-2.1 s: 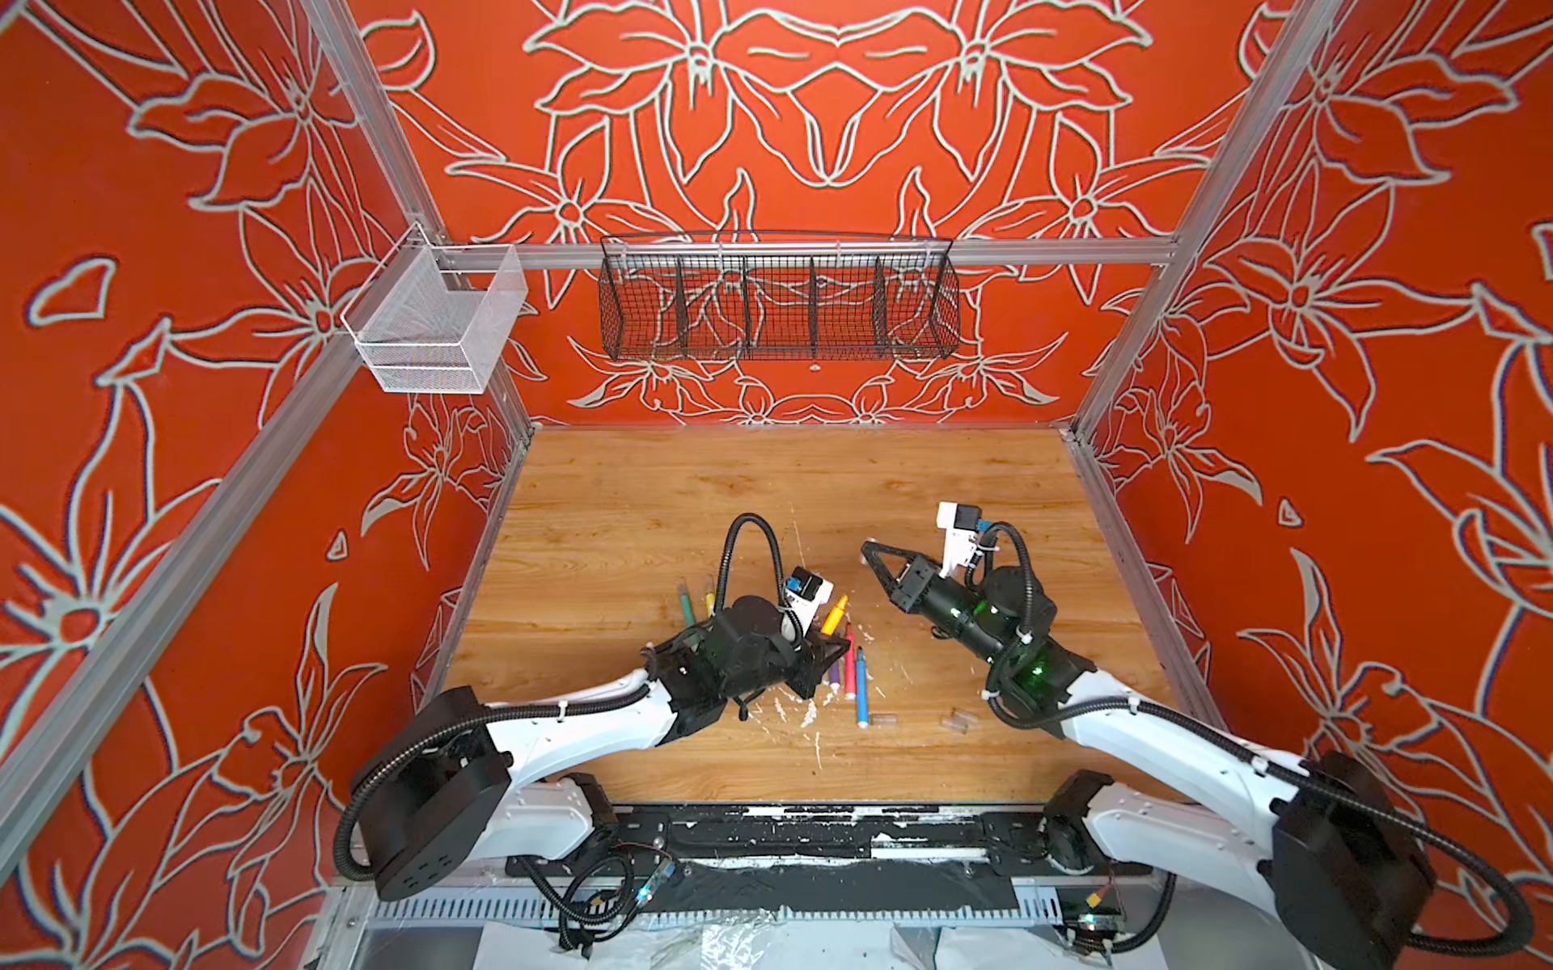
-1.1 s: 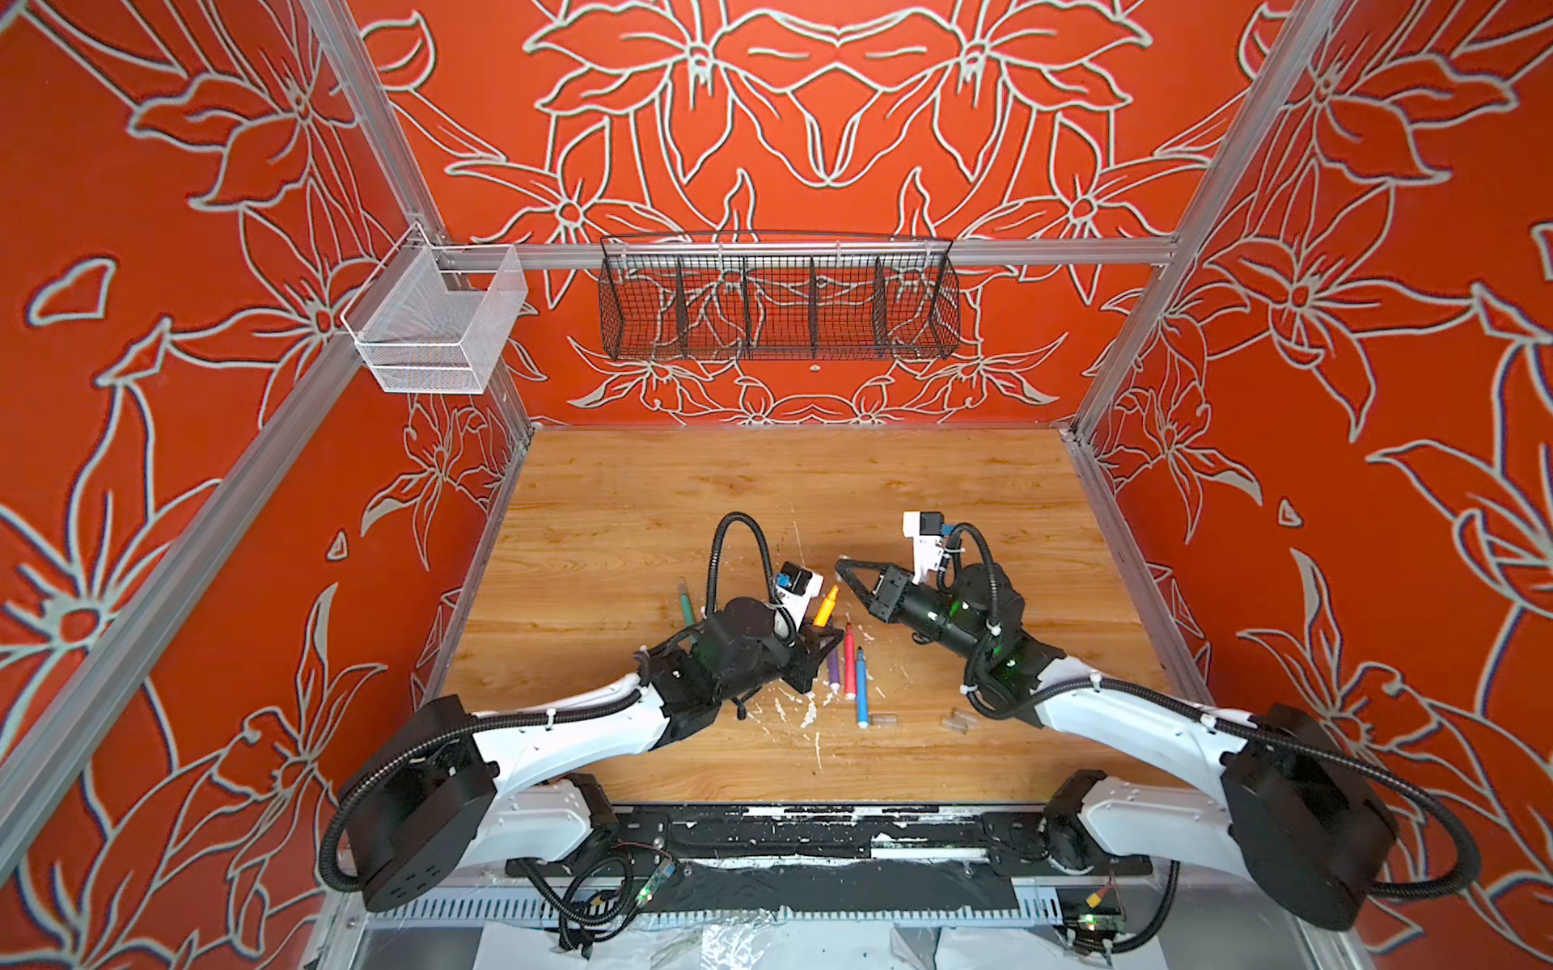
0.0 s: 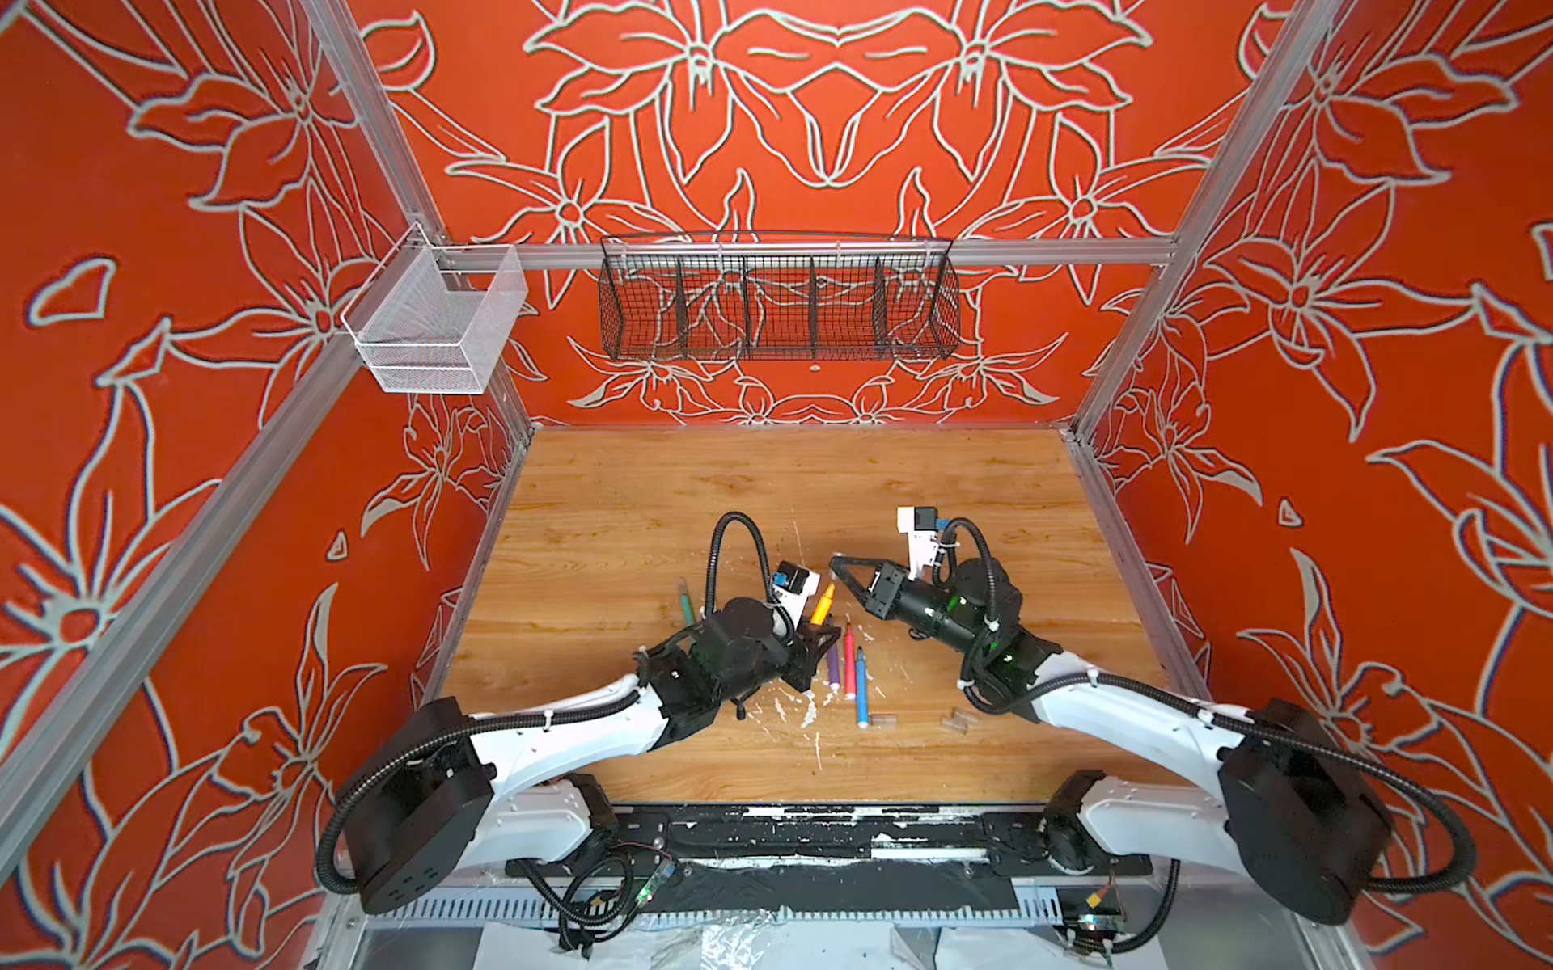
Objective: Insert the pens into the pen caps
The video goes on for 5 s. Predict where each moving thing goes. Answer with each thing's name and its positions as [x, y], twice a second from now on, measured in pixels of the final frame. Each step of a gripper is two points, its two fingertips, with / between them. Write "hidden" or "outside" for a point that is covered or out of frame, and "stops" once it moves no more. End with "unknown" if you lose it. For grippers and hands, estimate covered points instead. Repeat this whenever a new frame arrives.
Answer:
orange pen: [820, 609] [808, 606] [798, 606] [788, 606] [798, 610] [811, 614] [814, 615] [818, 616] [808, 587] [798, 558] [791, 560]
clear pen cap: [835, 563] [823, 565] [811, 570] [800, 570] [812, 576] [826, 582] [830, 583] [835, 584] [823, 555] [811, 526] [803, 531]
robot's left gripper: [831, 627]/[837, 631] [820, 624]/[827, 628] [815, 622]/[821, 625] [811, 623]/[817, 625] [805, 613]/[811, 616] [833, 629]/[838, 634] [836, 632]/[841, 637] [832, 626]/[838, 631] [828, 585]/[834, 589] [810, 564]/[816, 568] [802, 568]/[808, 571]
robot's right gripper: [832, 563]/[835, 563] [823, 565]/[826, 565] [806, 574]/[810, 574] [799, 575]/[802, 575] [819, 576]/[832, 570] [821, 579]/[833, 576] [825, 576]/[834, 574] [822, 575]/[826, 575] [815, 539]/[819, 538] [797, 522]/[801, 522] [791, 525]/[795, 524]

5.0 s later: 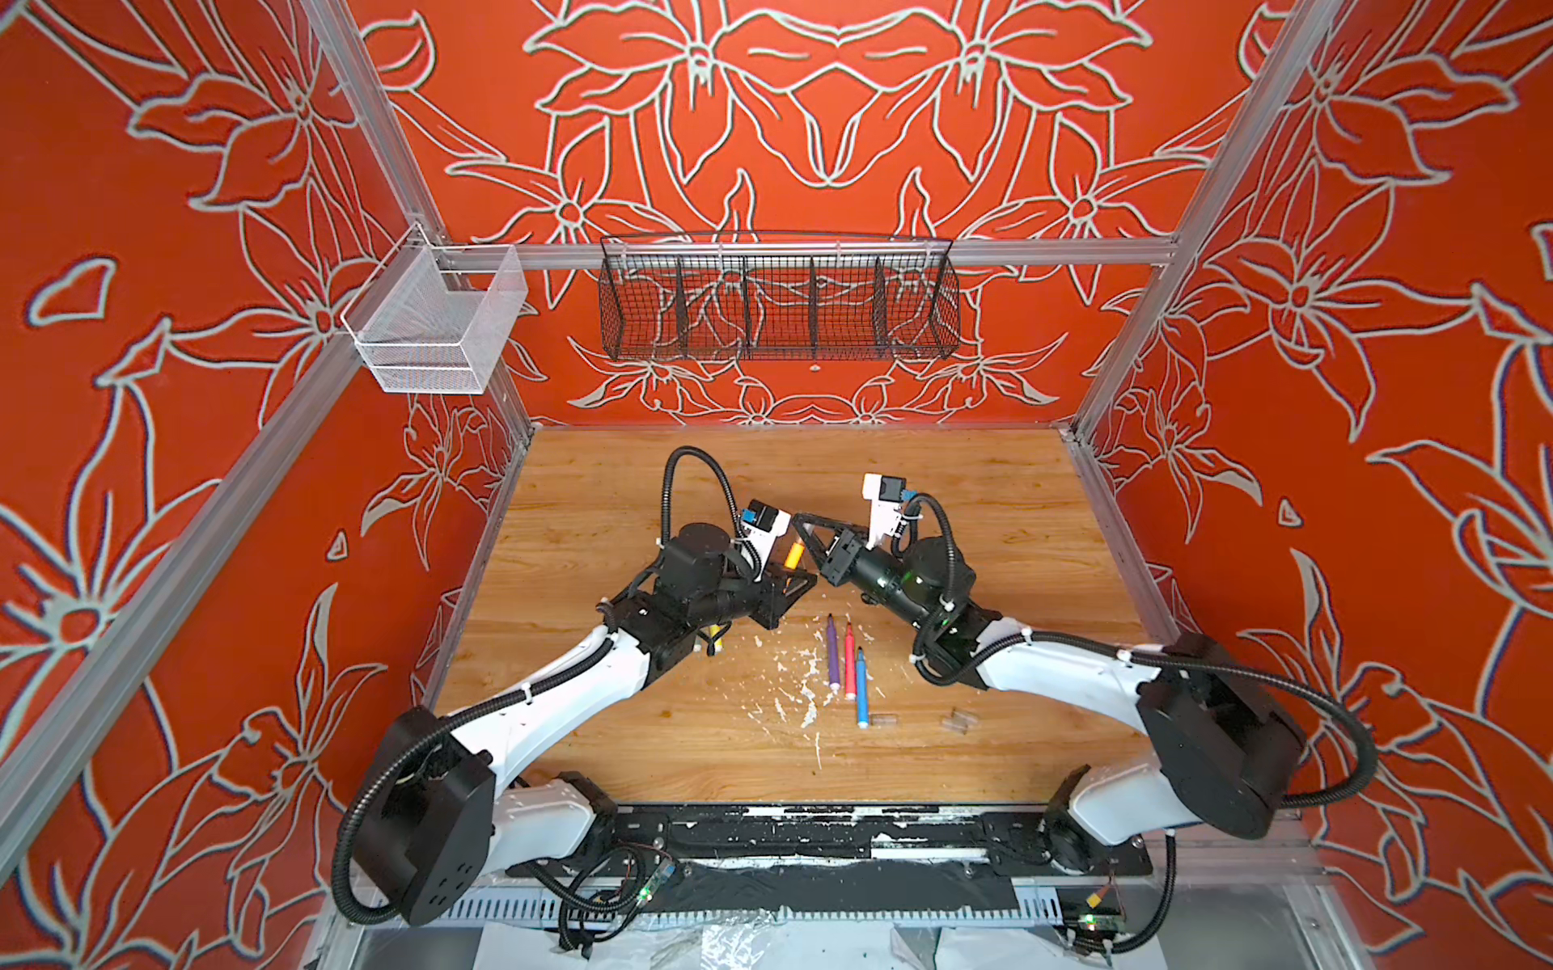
orange pen: [791, 560] [694, 580] hidden hidden hidden hidden [726, 626] stops
clear pen cap: [803, 531] [687, 550] hidden hidden hidden hidden [723, 589] stops
robot's left gripper: [802, 568]/[808, 571] [709, 591]/[716, 589] [736, 604]/[743, 602] [725, 614]/[733, 612] [718, 619]/[728, 616] [717, 617]/[732, 614] [782, 613]/[797, 615] [822, 646]/[836, 649] [822, 660]/[839, 663] [830, 660]/[840, 661] [822, 652]/[828, 653]
robot's right gripper: [791, 525]/[795, 524] [825, 608]/[841, 590] [834, 607]/[858, 591] [823, 607]/[849, 594] [831, 600]/[859, 589] [851, 588]/[883, 580] [894, 578]/[931, 581] [904, 576]/[941, 581] stops

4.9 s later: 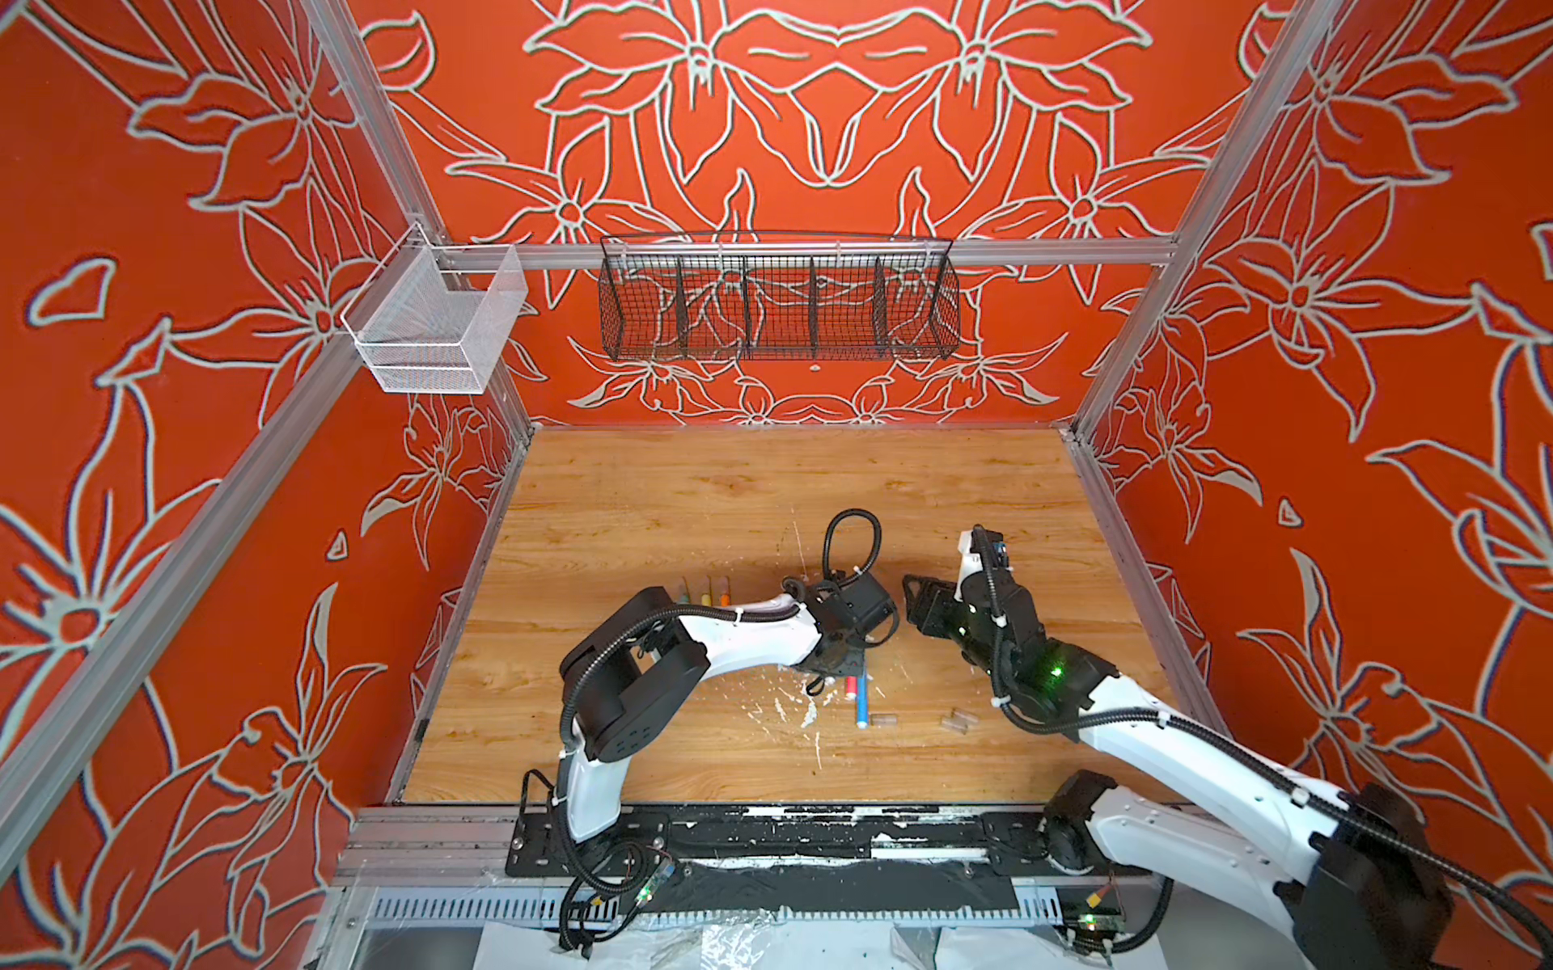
purple pen: hidden hidden [826, 605] [833, 606] [838, 608] [840, 609] [840, 605] [840, 603] [831, 598] [788, 582] [760, 572]
robot's left gripper: [830, 655]/[836, 656] [807, 625]/[814, 626] [819, 623]/[825, 625] [827, 622]/[833, 624] [833, 628]/[839, 630] [836, 627]/[841, 629] [829, 621]/[847, 629] [835, 616]/[850, 624] [838, 613]/[845, 617] [778, 592]/[785, 594] [767, 586]/[775, 587]
robot's right gripper: [908, 577]/[943, 584] [889, 580]/[919, 583] [842, 594]/[867, 589] [836, 595]/[859, 589] [830, 593]/[852, 590] [830, 598]/[841, 597] [824, 596]/[829, 597] [827, 595]/[831, 596] [830, 588]/[845, 594] [861, 578]/[889, 584] [895, 683]/[930, 686]

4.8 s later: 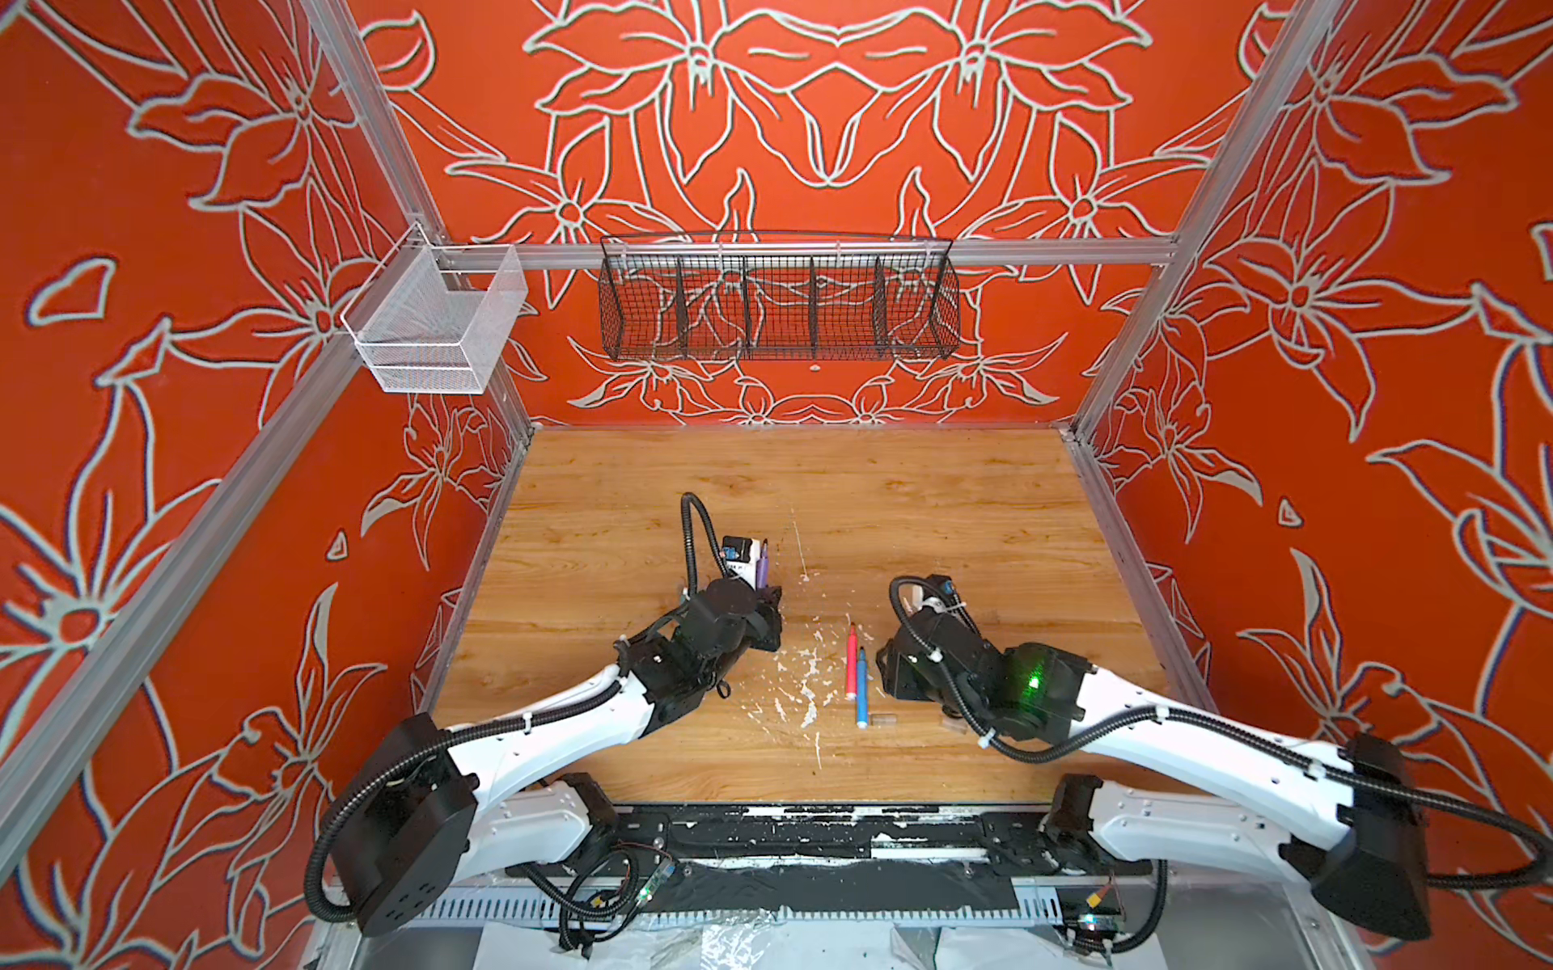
purple pen: [762, 572] [758, 572] [753, 572] [752, 572] [753, 573] [756, 575] [775, 581] [789, 586] [792, 590] stops
clear pen cap: [883, 720] hidden hidden hidden hidden hidden hidden hidden hidden hidden [808, 546]
robot's left gripper: [770, 588]/[778, 589] [761, 585]/[769, 587] [761, 587]/[769, 588] [762, 587]/[770, 588] [762, 587]/[770, 588] [765, 590]/[773, 591] [797, 601]/[804, 604] [804, 605]/[811, 608] [806, 607]/[813, 611] stops
robot's right gripper: [880, 654]/[913, 657] [887, 707]/[924, 707] [876, 705]/[913, 703] [880, 717]/[917, 715] [888, 720]/[908, 719] [889, 717]/[898, 716] [892, 674]/[901, 676] [874, 515]/[882, 517] [862, 501]/[870, 503] [825, 527]/[831, 528] [809, 531]/[814, 532]

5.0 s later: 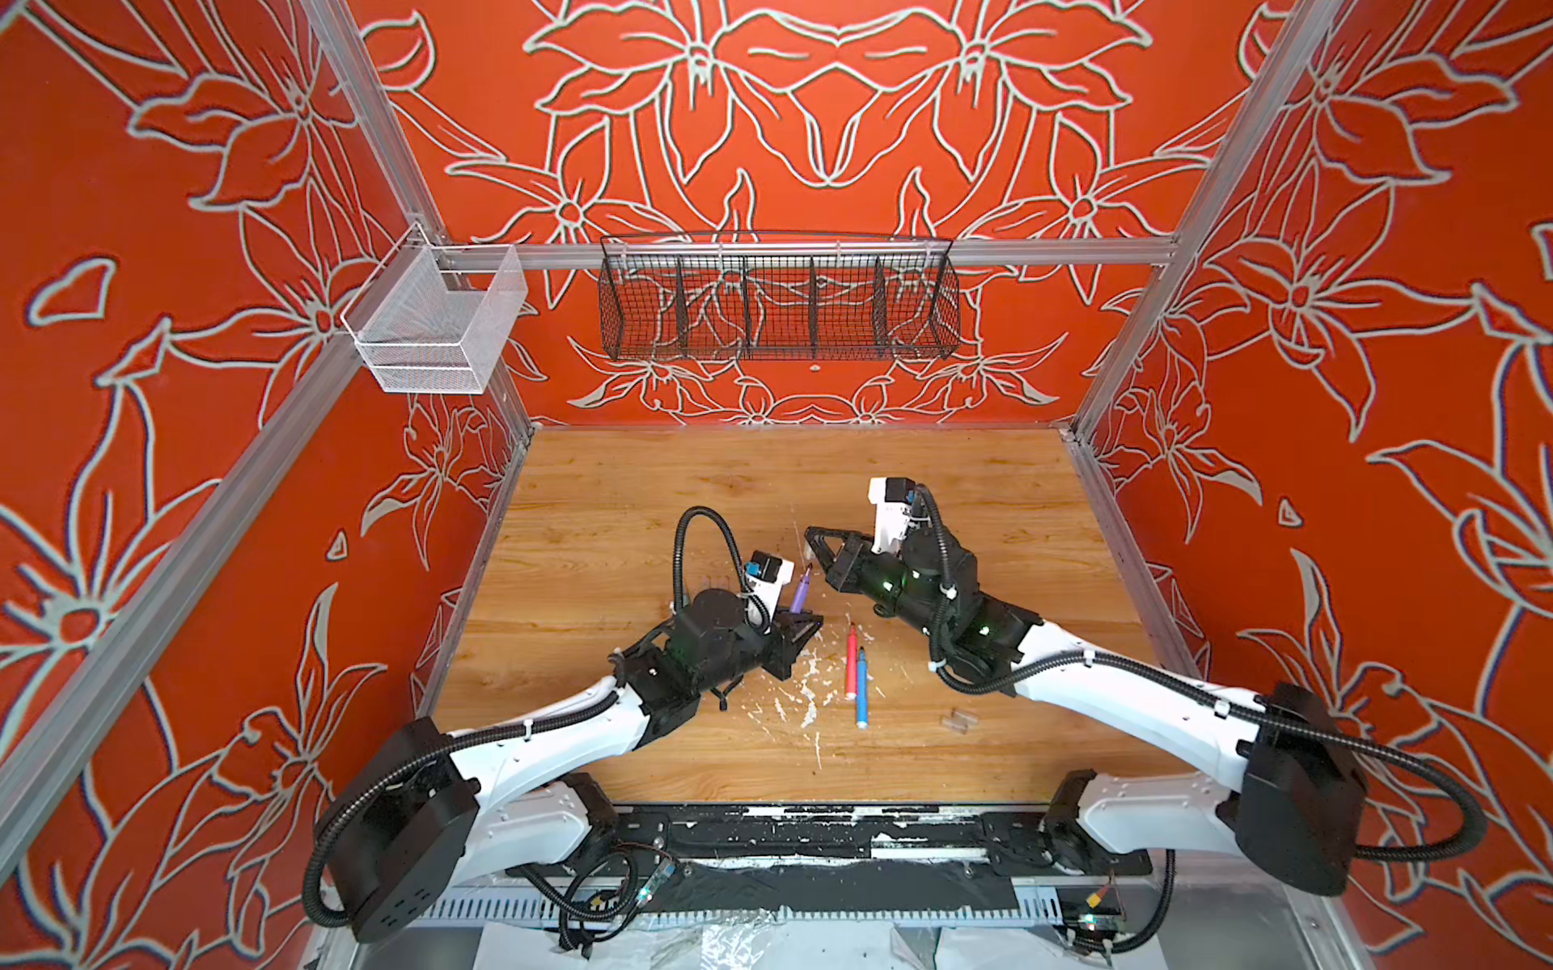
clear pen cap: [808, 546] [808, 548] [804, 550] [795, 557] [787, 568] [799, 576] [791, 560] stops
robot's right gripper: [809, 531]/[814, 532] [806, 535]/[811, 537] [804, 535]/[809, 536] [794, 543]/[799, 545] [787, 562]/[792, 563] [801, 573]/[806, 574] [795, 595]/[814, 593] [799, 550]/[827, 551] [783, 546]/[810, 547] [779, 550]/[786, 551] [791, 552]/[798, 552]

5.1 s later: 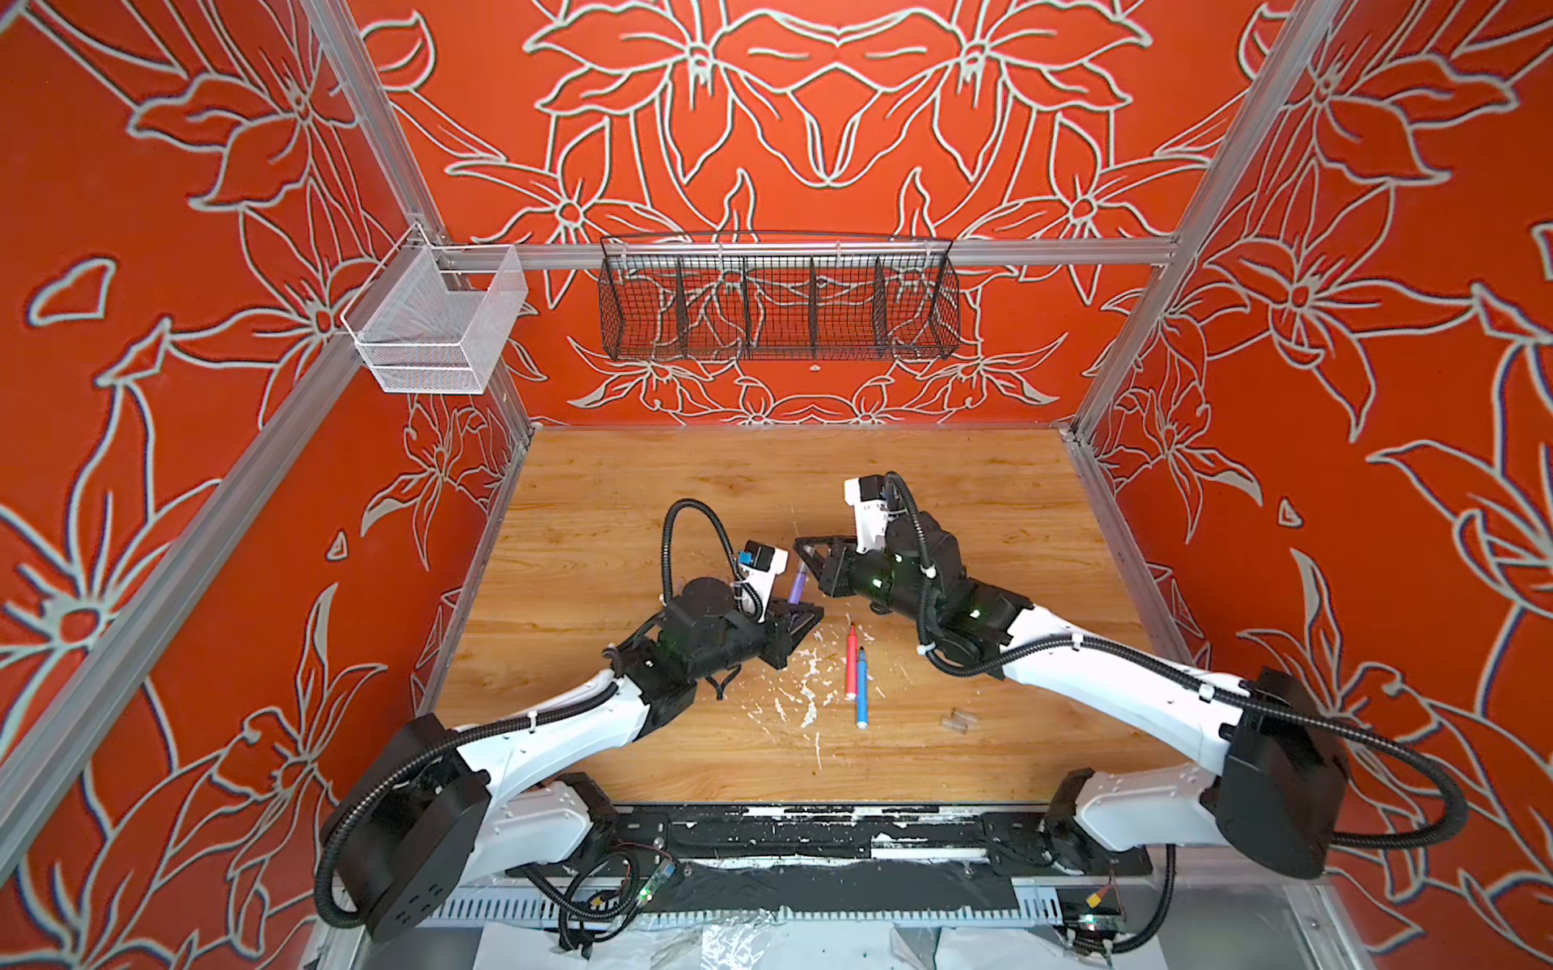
purple pen: [796, 589] [808, 567] [807, 565] [804, 563] [742, 535] [750, 594] hidden hidden hidden [740, 628] [740, 628]
clear pen cap: [806, 560] [820, 538] [819, 536] [816, 533] [742, 504] [747, 567] hidden hidden hidden [738, 594] [738, 594]
robot's left gripper: [813, 606]/[819, 608] [824, 581]/[830, 584] [821, 568]/[827, 571] [820, 574]/[826, 577] [755, 538]/[762, 538] [763, 641]/[771, 641] [754, 648]/[762, 647] [745, 632]/[753, 632] [737, 624]/[753, 626] [778, 630]/[799, 634] [820, 688]/[837, 695]
robot's right gripper: [794, 548]/[800, 548] [806, 528]/[812, 528] [804, 518]/[810, 517] [804, 525]/[810, 524] [813, 577]/[839, 573] [895, 571]/[933, 574] stops

